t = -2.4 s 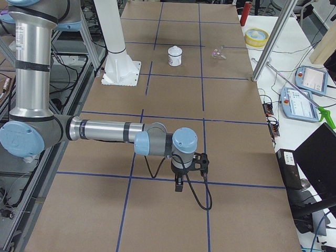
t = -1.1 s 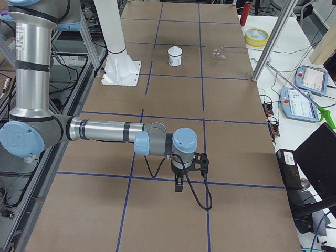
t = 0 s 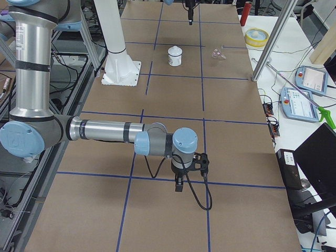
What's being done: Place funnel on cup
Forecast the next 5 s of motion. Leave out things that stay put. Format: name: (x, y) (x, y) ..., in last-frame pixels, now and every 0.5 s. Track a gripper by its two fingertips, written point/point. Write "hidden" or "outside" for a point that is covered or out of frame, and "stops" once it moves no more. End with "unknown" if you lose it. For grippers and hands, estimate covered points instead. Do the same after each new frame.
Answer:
white cup lid with knob: (175, 50) (175, 50) (175, 50) (175, 50) (175, 50) (175, 50) (176, 49) (178, 46) stops
robot's left gripper: (189, 26)/(188, 29) (178, 40)/(179, 46) (175, 46)/(176, 52) (174, 47)/(175, 53) (174, 49)/(175, 53) (174, 49)/(174, 52) (174, 45)/(175, 48) (177, 29)/(177, 32) (179, 35)/(178, 37) (179, 44)/(178, 46) (177, 46)/(176, 48)

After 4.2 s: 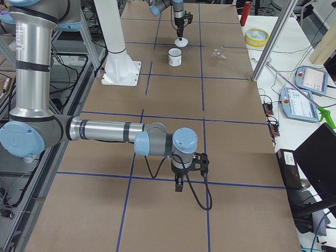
clear funnel: (218, 54) (218, 54) (218, 54) (218, 54) (218, 54) (218, 54) (218, 54) (218, 54) (218, 53) (219, 49) (220, 44)
robot's left gripper: (180, 40)/(179, 42) (178, 46)/(177, 48) (177, 45)/(176, 48) (184, 38)/(185, 43) (196, 43)/(202, 41) (204, 52)/(211, 48) (211, 50)/(218, 44) (217, 51)/(224, 46) (220, 51)/(224, 48) (224, 47)/(224, 47) (225, 41)/(225, 41)

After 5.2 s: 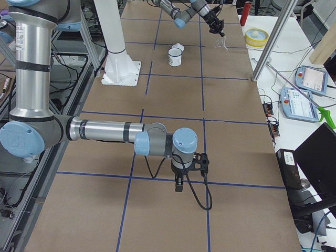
clear funnel: (220, 43) (206, 36) (191, 29) (181, 33) (176, 39) (174, 45) (173, 48) stops
robot's left gripper: (222, 38)/(222, 38) (208, 27)/(208, 27) (191, 26)/(191, 26) (183, 36)/(183, 36) (178, 46)/(178, 46) (177, 51)/(177, 51) (176, 55)/(176, 55) (176, 55)/(176, 56) (175, 52)/(177, 57) (183, 31)/(183, 38) (196, 6)/(193, 13)

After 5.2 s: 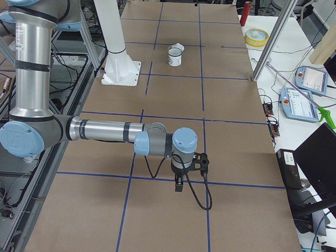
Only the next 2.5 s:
robot's left gripper: outside/(196, 4) outside outside/(179, 3) outside/(180, 1) stops

